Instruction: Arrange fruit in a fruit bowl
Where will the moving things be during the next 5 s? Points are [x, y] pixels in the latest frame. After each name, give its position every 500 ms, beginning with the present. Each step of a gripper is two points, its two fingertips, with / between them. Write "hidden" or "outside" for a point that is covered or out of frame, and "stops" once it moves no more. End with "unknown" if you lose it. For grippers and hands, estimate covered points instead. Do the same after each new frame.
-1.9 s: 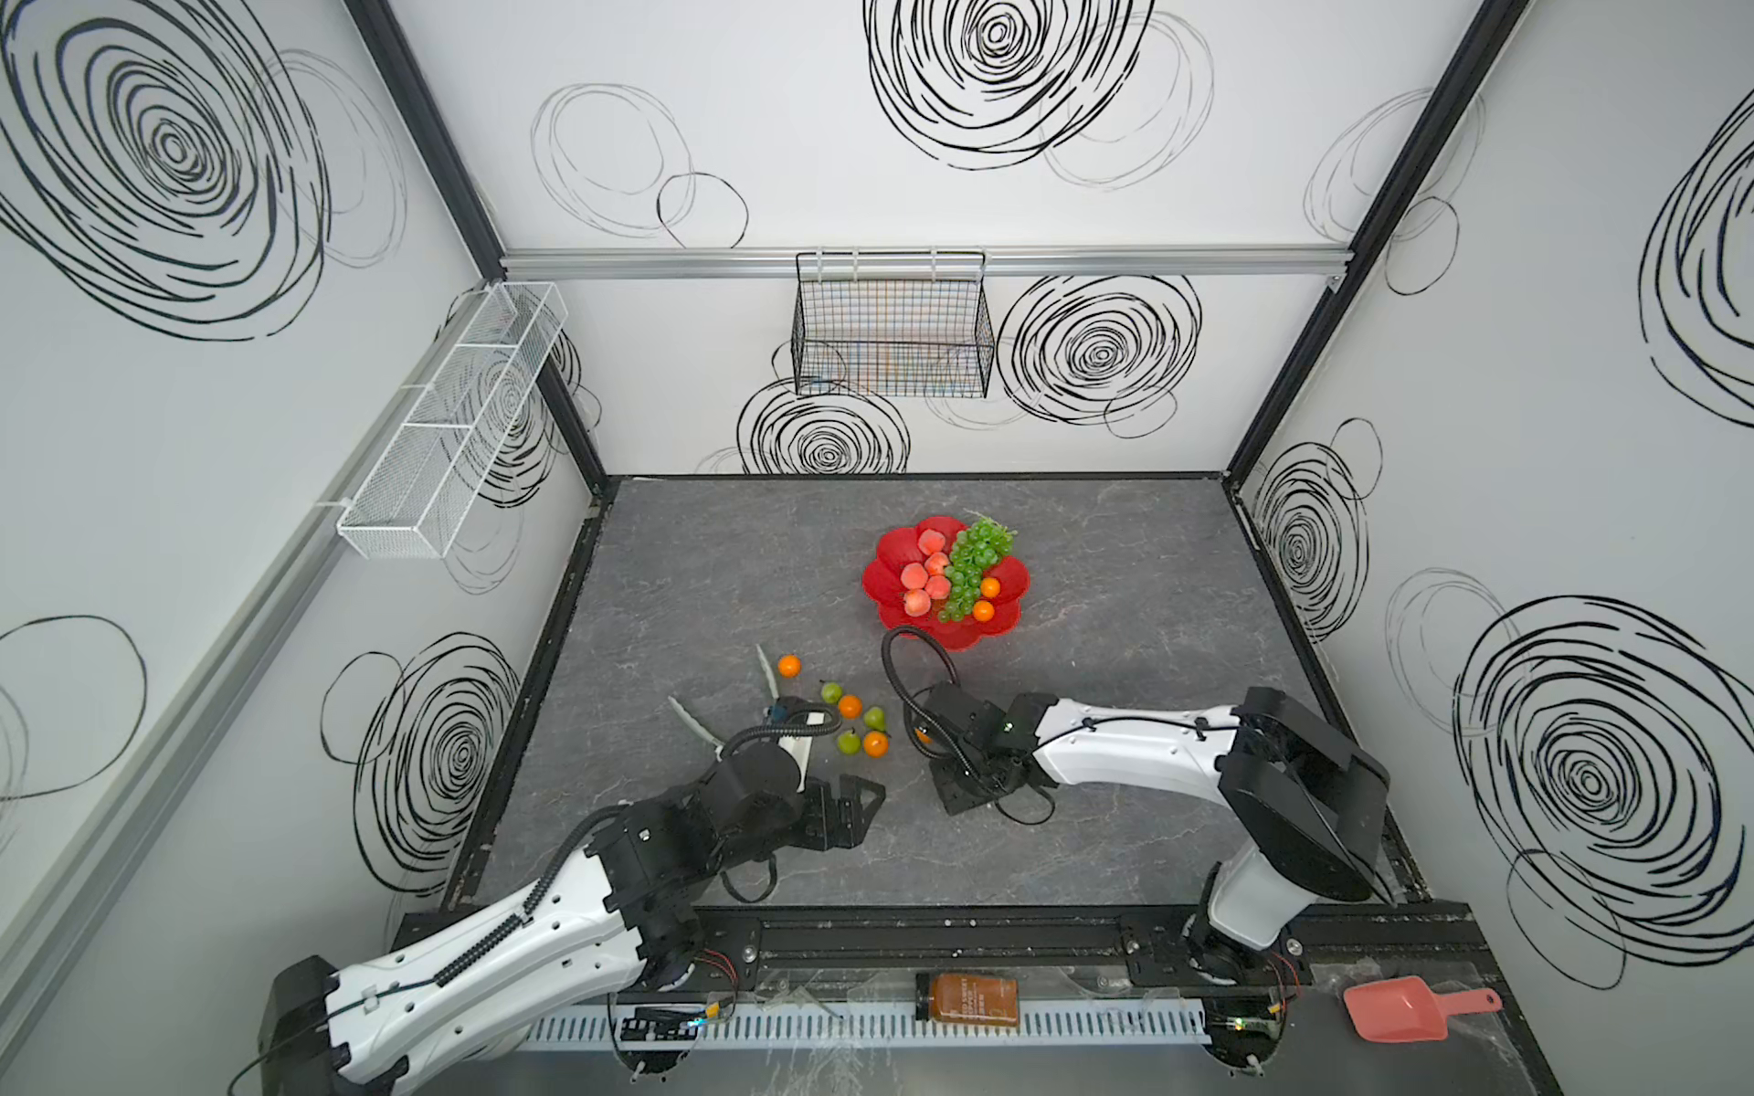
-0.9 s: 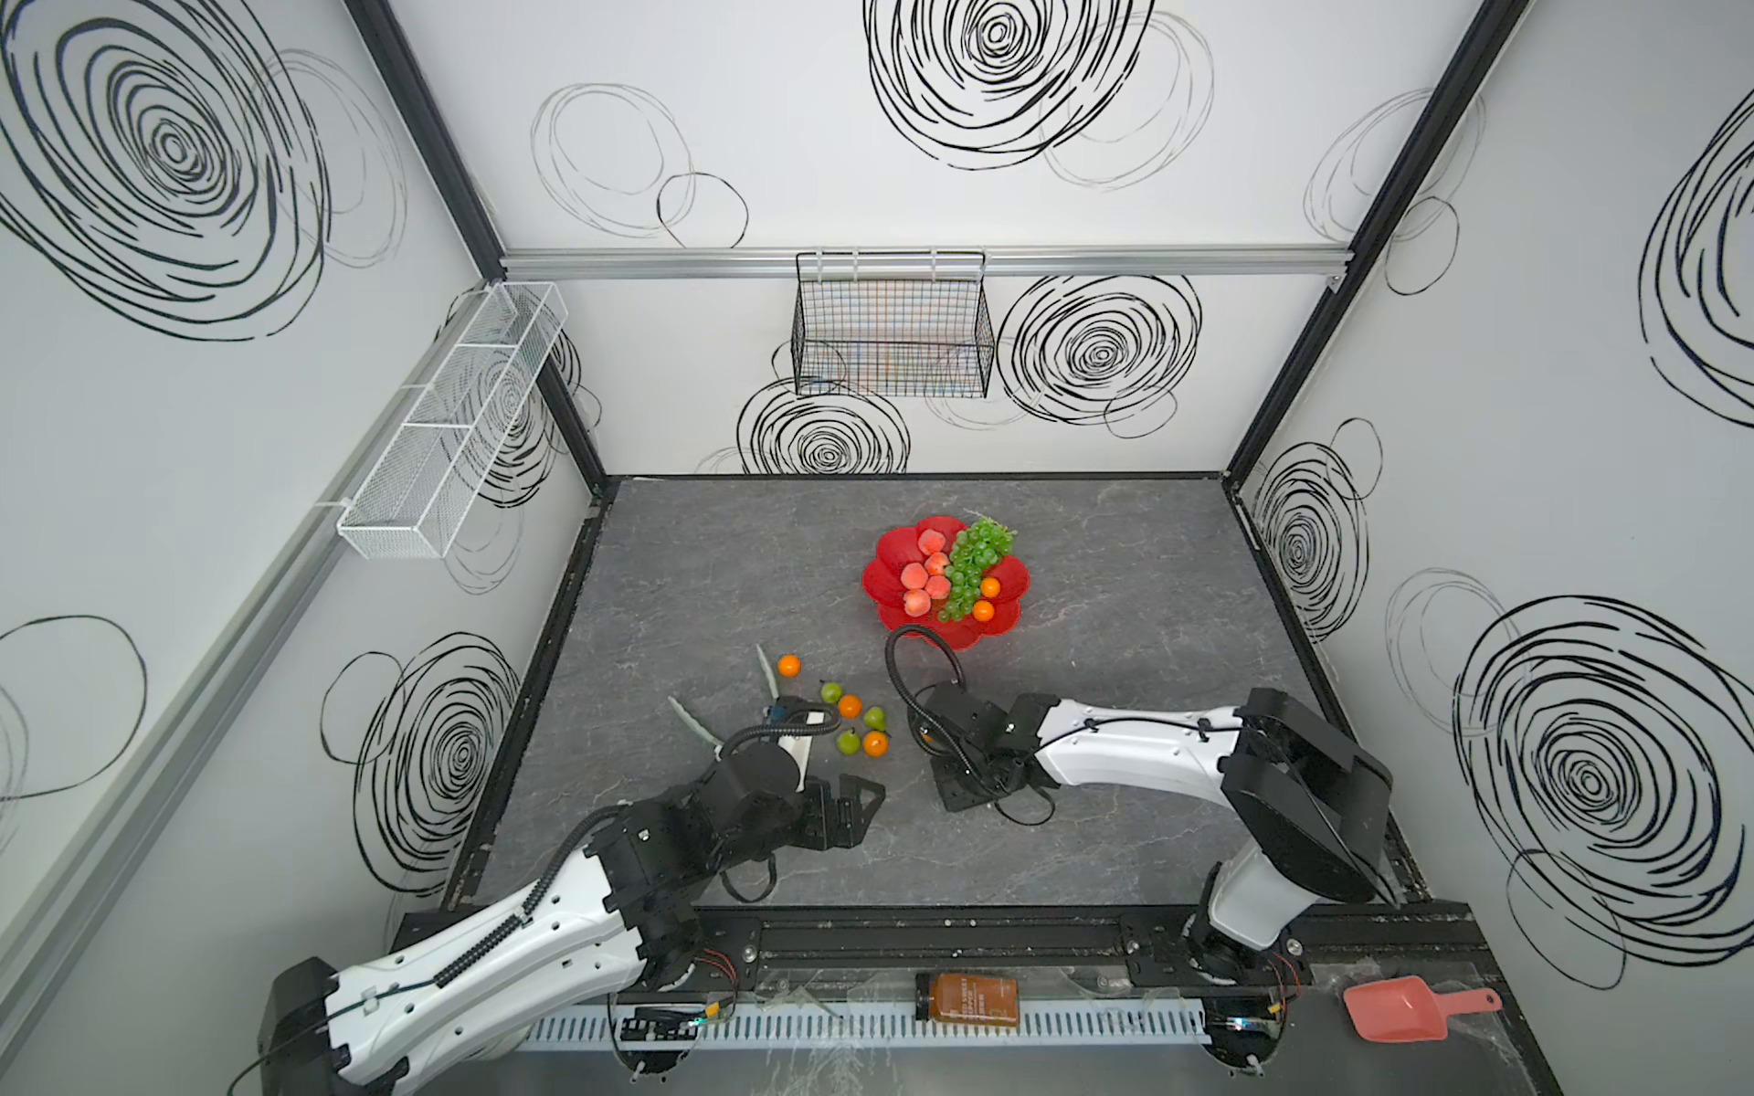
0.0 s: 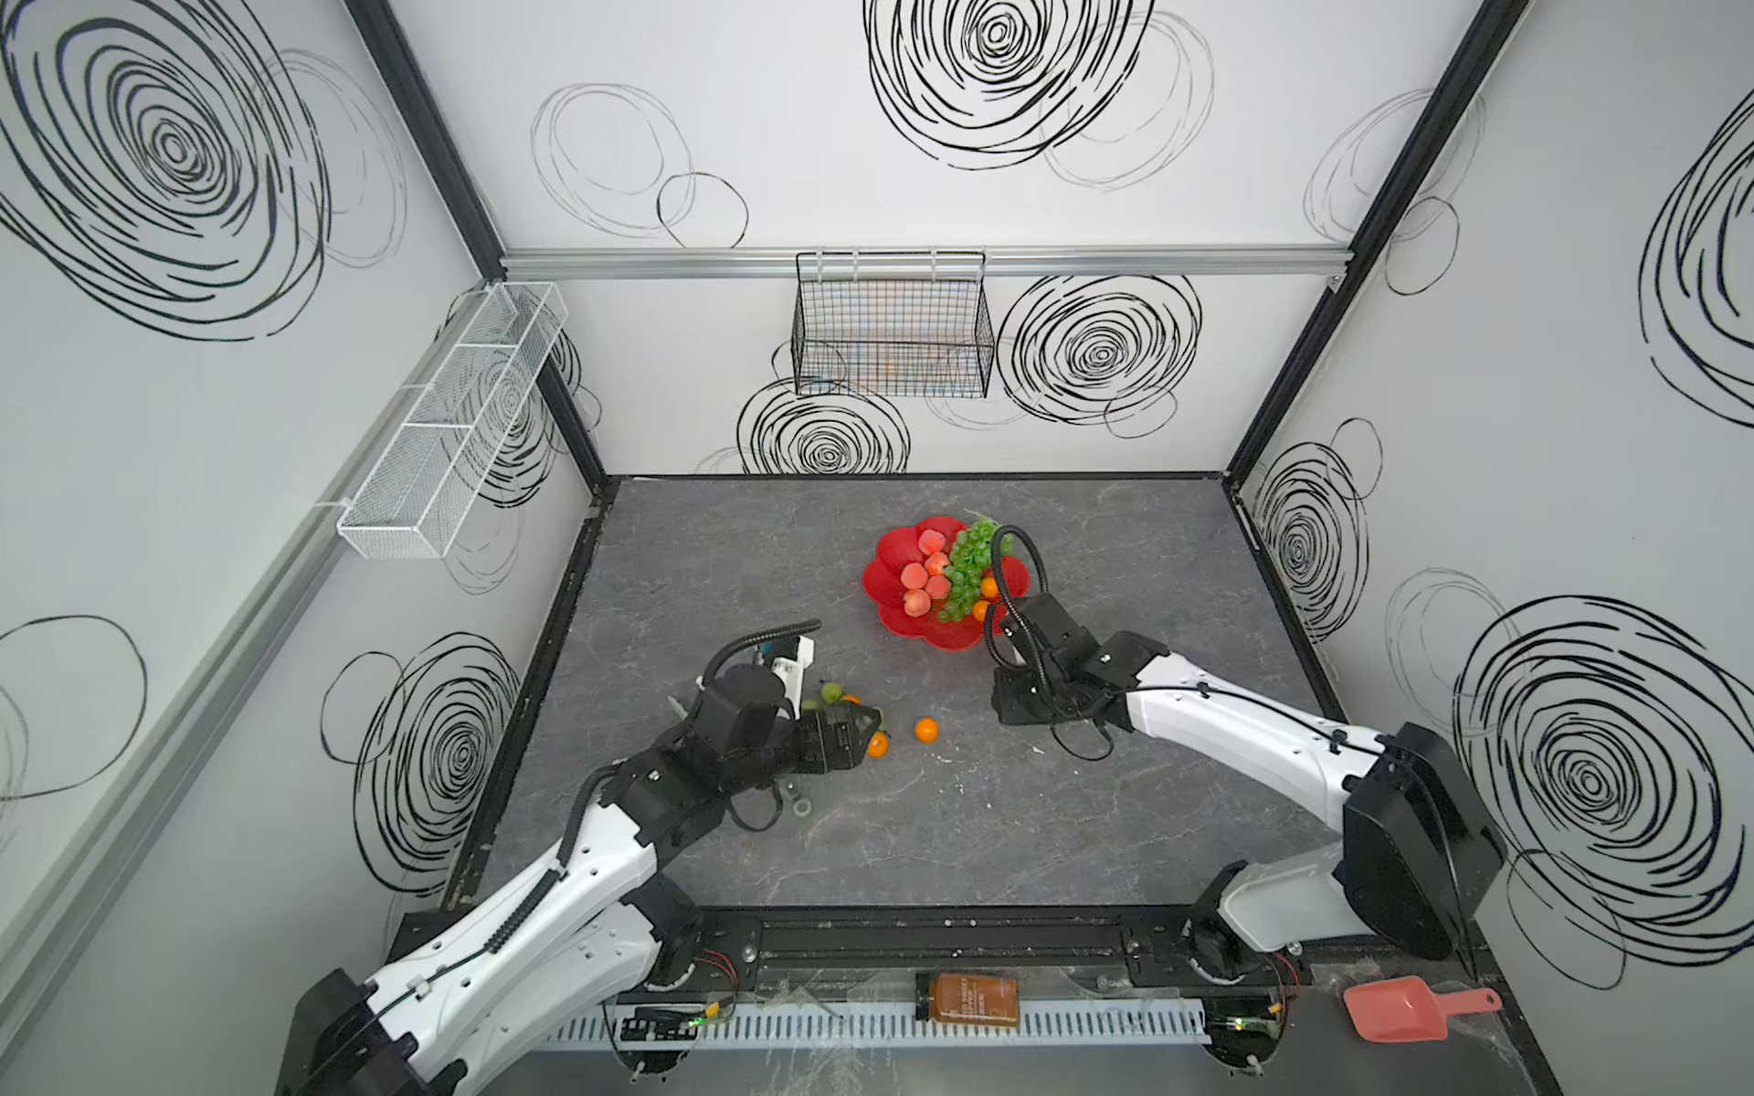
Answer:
left gripper: [882, 715]/[841, 701] [886, 674]/[847, 660] [889, 651]/[852, 637] [891, 643]/[854, 629] [891, 641]/[852, 627] [886, 646]/[848, 632] [877, 659]/[839, 645] [860, 677]/[822, 665] [873, 745]/[833, 734] [869, 755]/[830, 743] [858, 743]/[820, 729]
right gripper: [1000, 718]/[997, 696] [993, 667]/[990, 647] [980, 638]/[977, 619] [967, 630]/[964, 611] [962, 630]/[959, 611] [962, 632]/[959, 609] [966, 621]/[963, 596] [986, 647]/[981, 622] [974, 714]/[964, 685] [943, 740]/[934, 710] [919, 745]/[911, 715]

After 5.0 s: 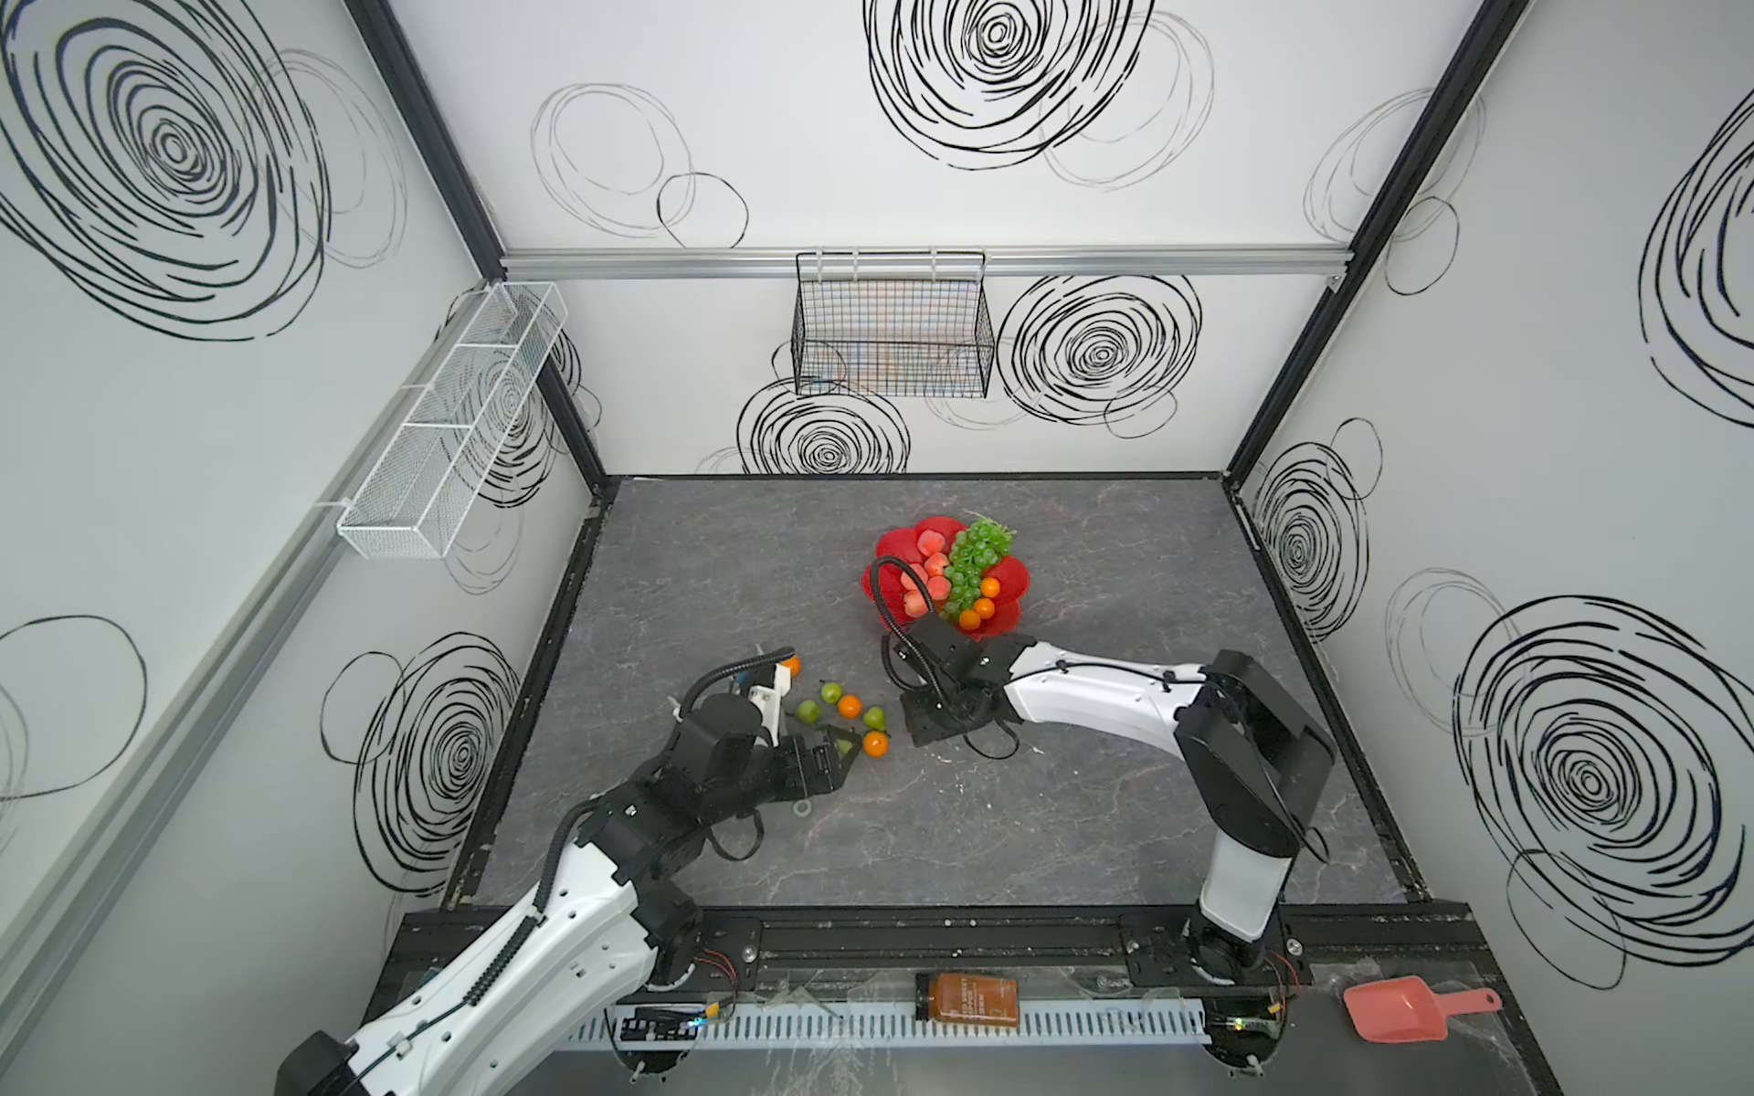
left gripper: [858, 743]/[819, 729] [858, 743]/[819, 729] [858, 743]/[819, 729] [861, 743]/[823, 729] [866, 743]/[827, 729] [890, 707]/[851, 692] [914, 672]/[876, 655] [925, 654]/[889, 639] stops
right gripper: [918, 745]/[910, 715] [920, 745]/[912, 717] [923, 745]/[915, 720] [927, 741]/[918, 718] [931, 735]/[923, 713] [966, 688]/[961, 668] [996, 642]/[992, 623] [995, 615]/[991, 596] [990, 604]/[988, 585] stops

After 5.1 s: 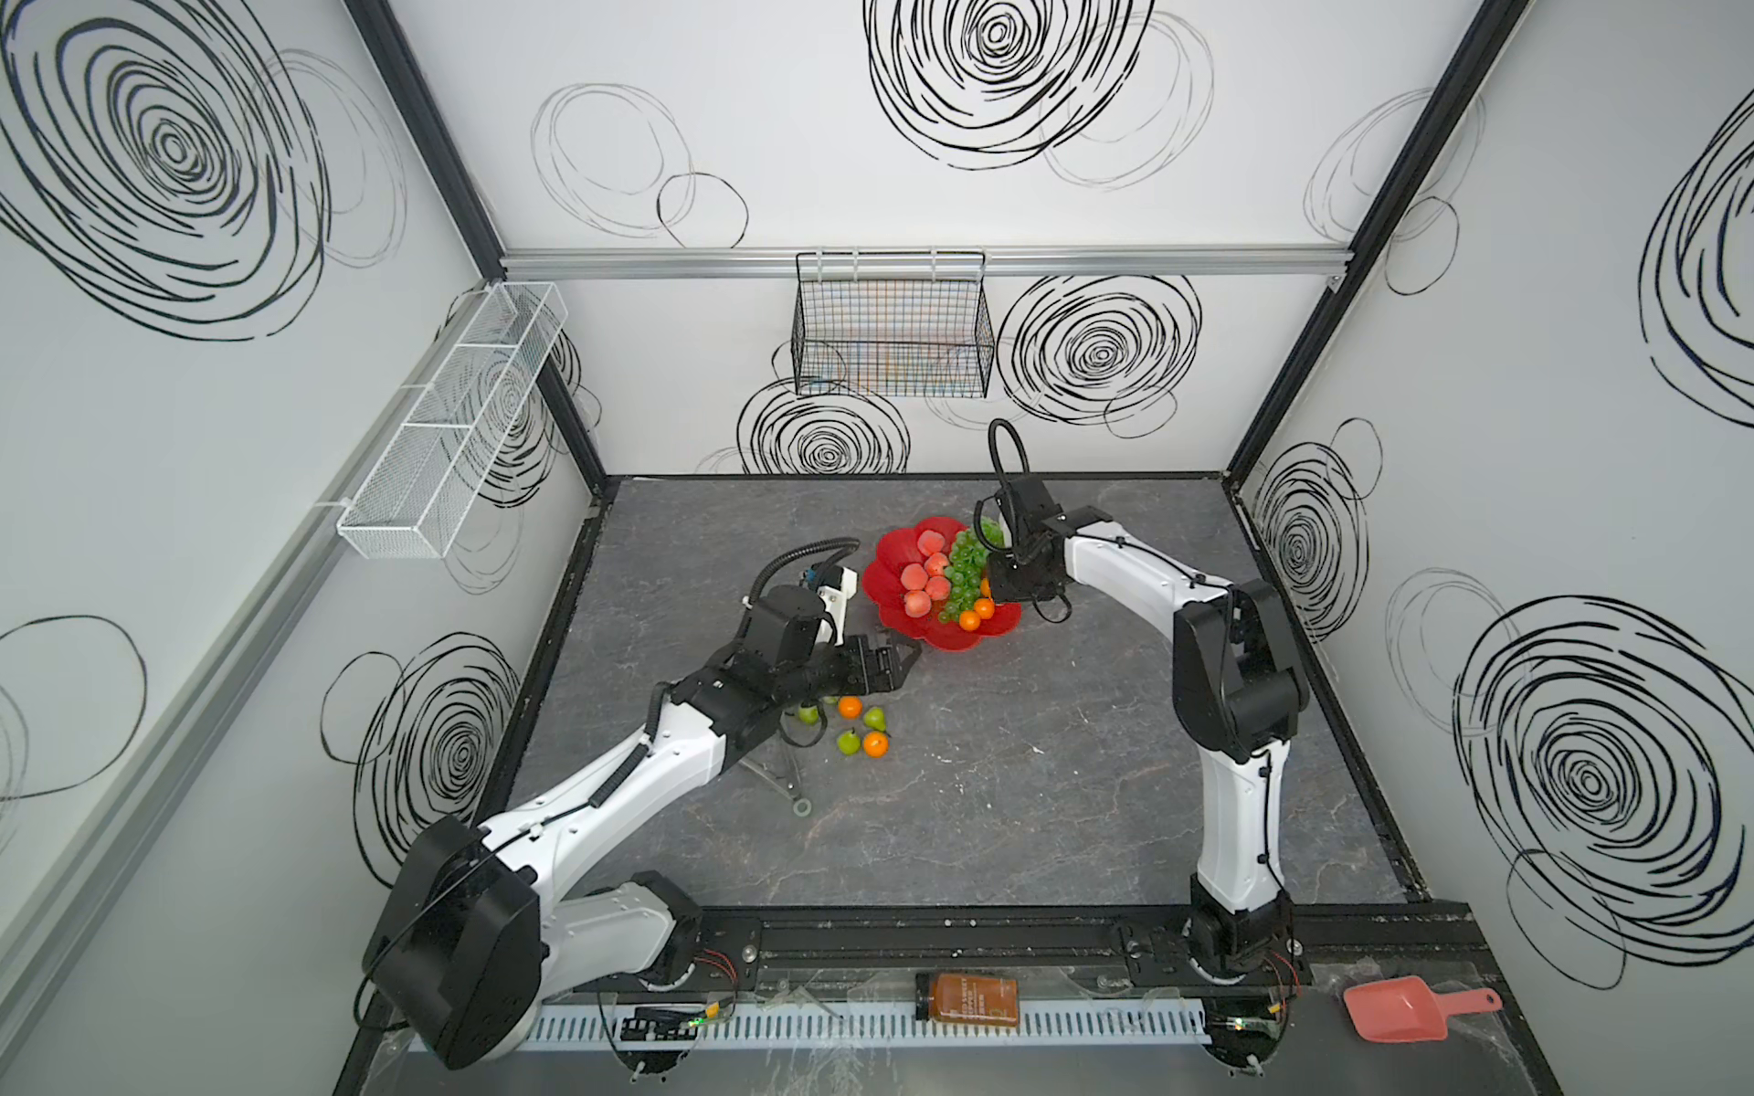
left gripper: [921, 647]/[885, 633] [893, 660]/[852, 649] [855, 715]/[814, 701] [839, 724]/[798, 713] [821, 716]/[777, 705] [817, 713]/[773, 702] [814, 710]/[770, 699] [816, 711]/[772, 700] [824, 715]/[780, 703] [870, 715]/[828, 699] [924, 688]/[885, 671]
right gripper: [995, 603]/[992, 578] [1003, 595]/[1000, 570] [959, 680]/[951, 652] [904, 759]/[892, 730] [887, 776]/[874, 746] [877, 769]/[865, 741] [870, 765]/[859, 738] [878, 766]/[867, 742] [896, 761]/[885, 739] [945, 725]/[936, 703] [992, 671]/[985, 651]

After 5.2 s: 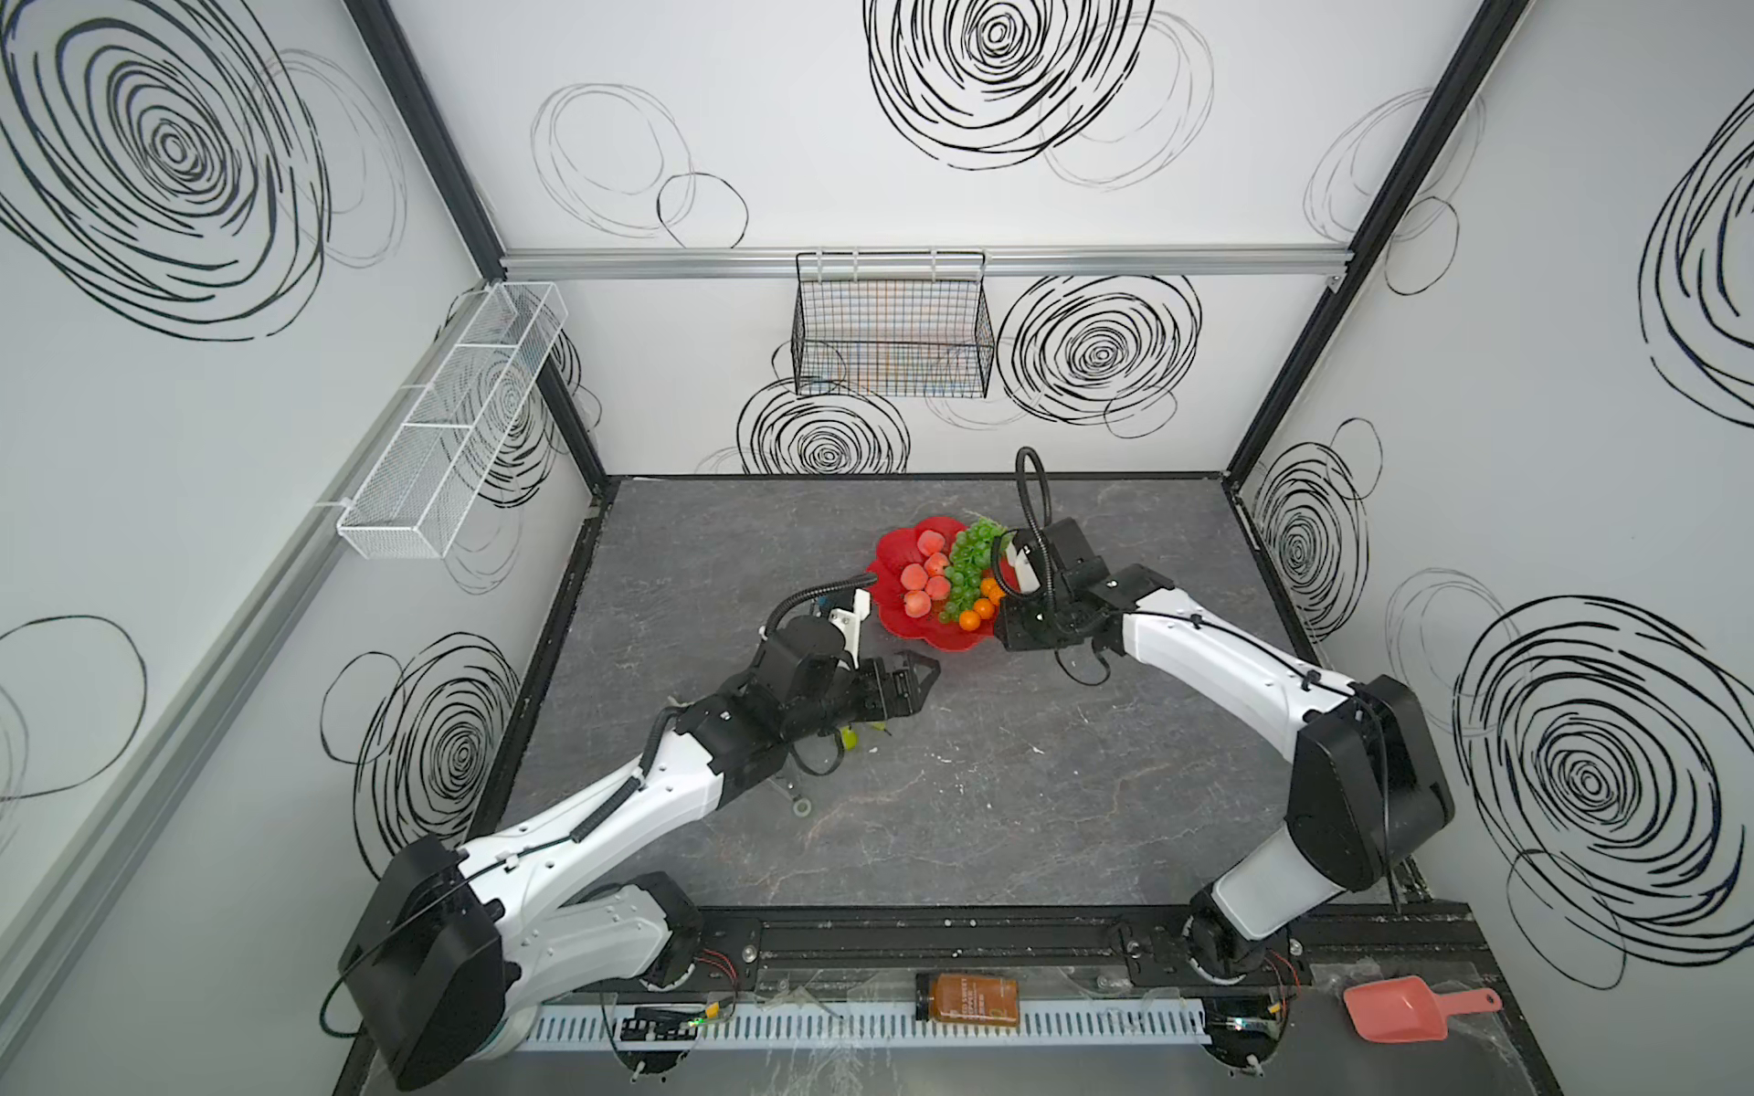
left gripper: [940, 663]/[904, 649] [954, 630]/[921, 616] [940, 611]/[907, 597] [932, 625]/[898, 611] [924, 638]/[890, 625] [908, 656]/[871, 643] [854, 681]/[813, 670] [804, 673]/[762, 665] [793, 670]/[749, 661] [782, 667]/[737, 657] [778, 666]/[732, 655]
right gripper: [1006, 647]/[1000, 627] [1000, 616]/[997, 597] [989, 616]/[987, 597] [989, 617]/[986, 596] [989, 618]/[985, 595] [982, 629]/[976, 604] [944, 676]/[935, 648] [910, 706]/[899, 678] [885, 713]/[873, 687] [860, 720]/[846, 695] [850, 722]/[837, 700]

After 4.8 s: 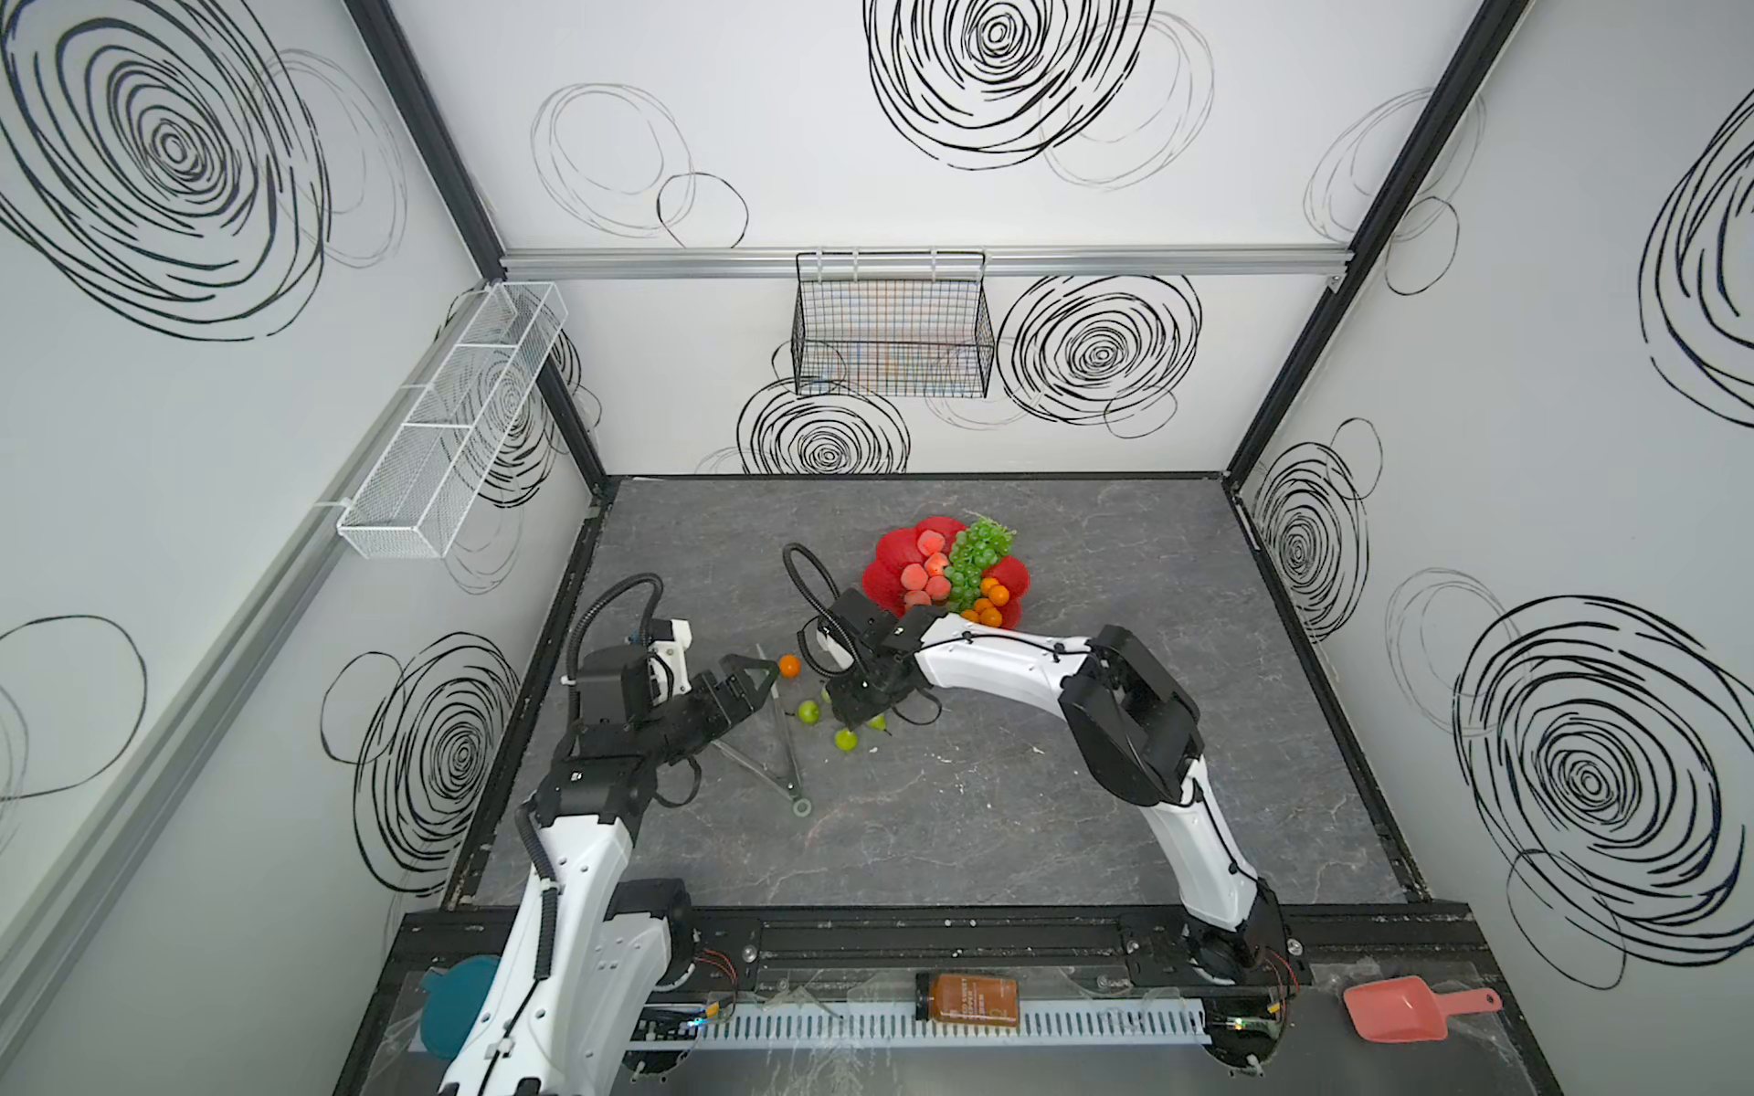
left gripper: [778, 666]/[732, 655] [778, 666]/[732, 655] [784, 666]/[740, 655] [827, 676]/[783, 665] [884, 672]/[845, 656] [905, 658]/[868, 644] [906, 650]/[871, 636] [907, 641]/[874, 627] [868, 641]/[831, 629] [829, 641]/[788, 631] [789, 640]/[745, 631]
right gripper: [850, 723]/[836, 699] [850, 721]/[839, 701] [852, 718]/[841, 699] [870, 682]/[859, 663] [948, 644]/[940, 625] [948, 640]/[942, 620] [943, 638]/[935, 617] [937, 636]/[929, 614] [908, 641]/[899, 618] [879, 645]/[868, 622] [840, 649]/[829, 625]

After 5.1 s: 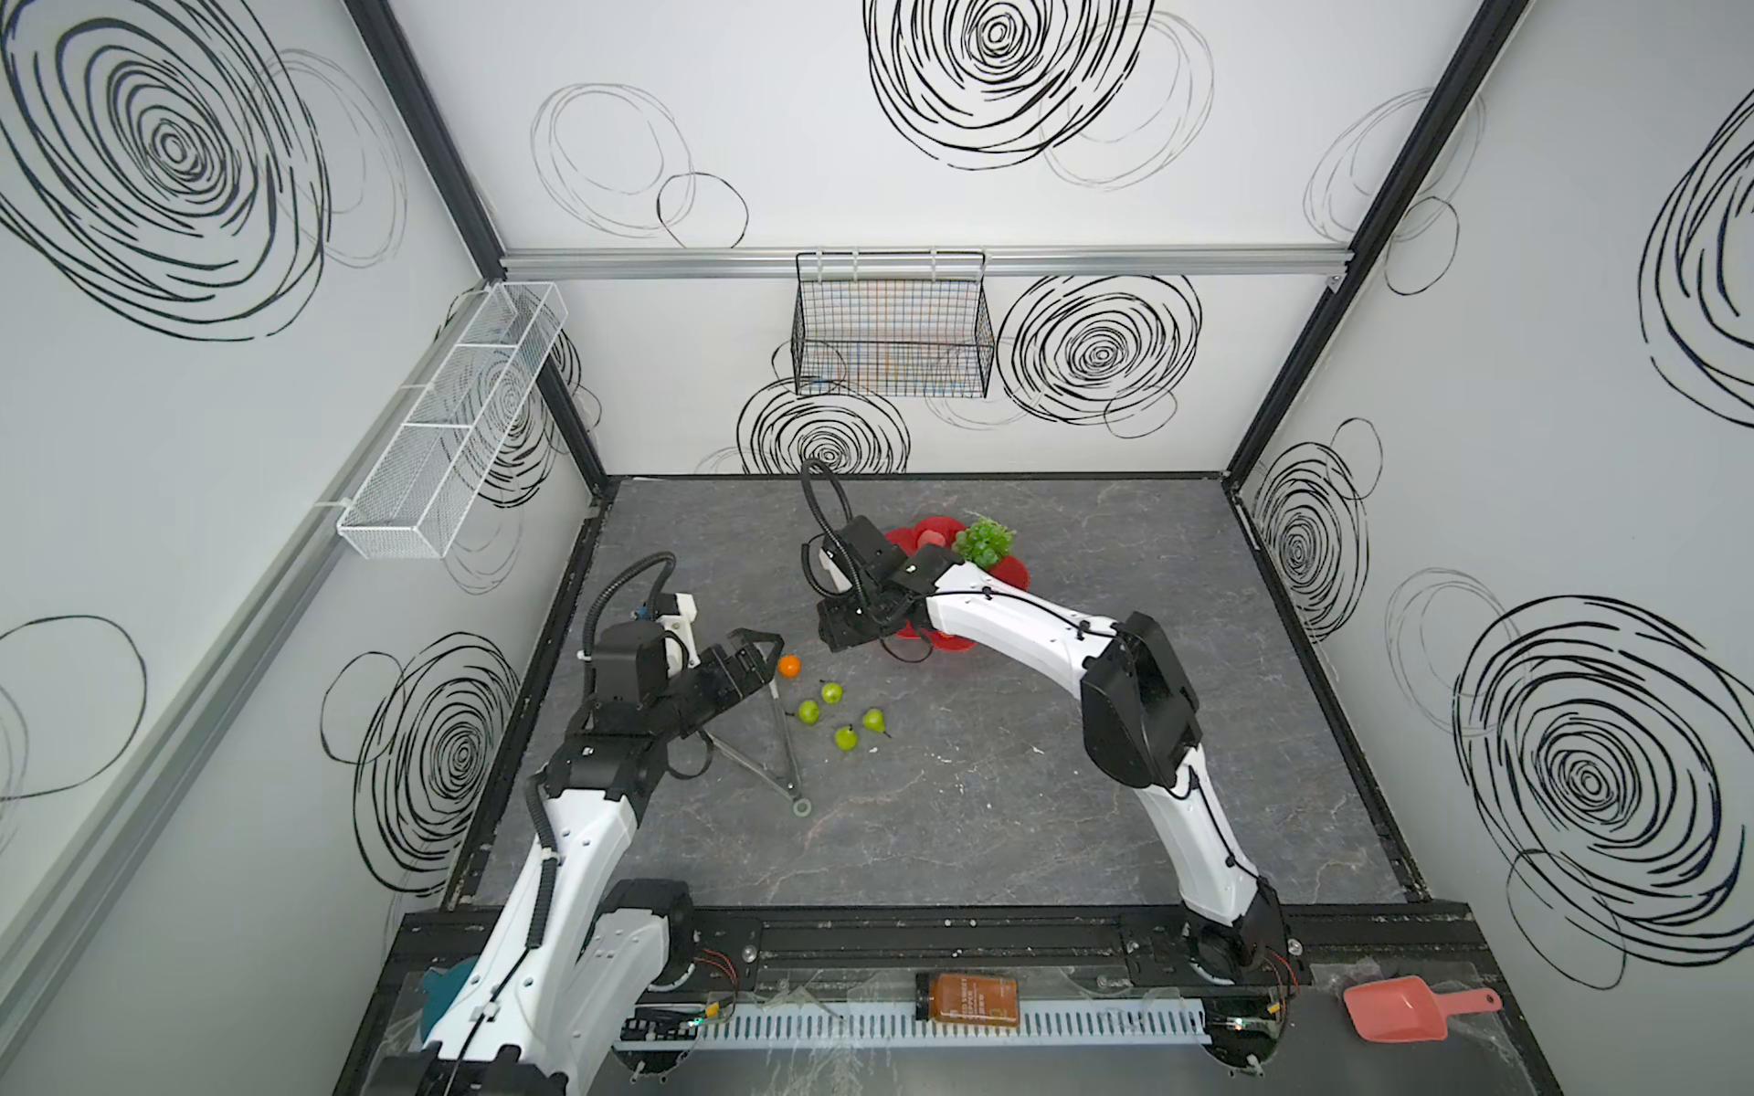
left gripper: [784, 638]/[740, 630] [756, 634]/[713, 626] [751, 636]/[708, 628] [753, 636]/[709, 630] [754, 636]/[710, 630] [754, 636]/[710, 630] [765, 640]/[722, 633] [823, 659]/[781, 650] [869, 673]/[828, 660] [920, 684]/[884, 668] [934, 682]/[898, 666]
right gripper: [830, 649]/[819, 625] [800, 659]/[788, 635] [788, 666]/[775, 641] [785, 674]/[771, 649] [784, 677]/[773, 655] [786, 677]/[776, 658] [796, 674]/[785, 655] [846, 659]/[835, 640] [917, 647]/[909, 628] [975, 639]/[969, 620] [986, 638]/[981, 619]

